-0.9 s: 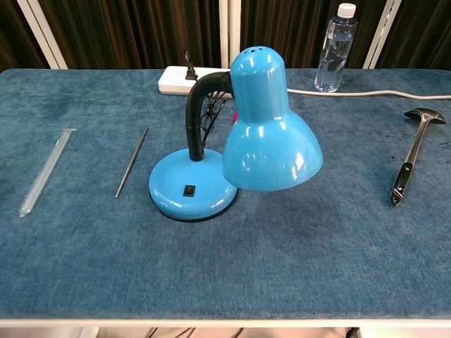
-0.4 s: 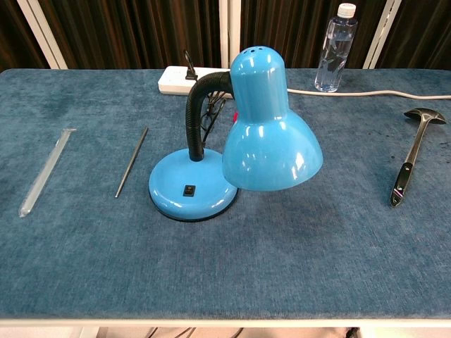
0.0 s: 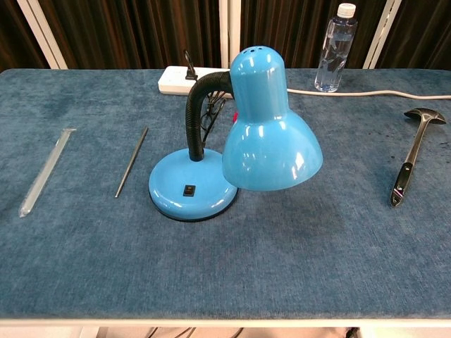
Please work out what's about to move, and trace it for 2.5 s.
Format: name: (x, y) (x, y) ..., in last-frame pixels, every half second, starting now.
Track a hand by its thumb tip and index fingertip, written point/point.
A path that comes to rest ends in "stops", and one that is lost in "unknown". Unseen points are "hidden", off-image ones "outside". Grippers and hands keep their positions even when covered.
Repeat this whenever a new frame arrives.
robot hand: outside (17, 220)/(70, 151) (106, 231)/(157, 175) (132, 232)/(181, 181) (138, 239)/(190, 191) (140, 238)/(190, 193)

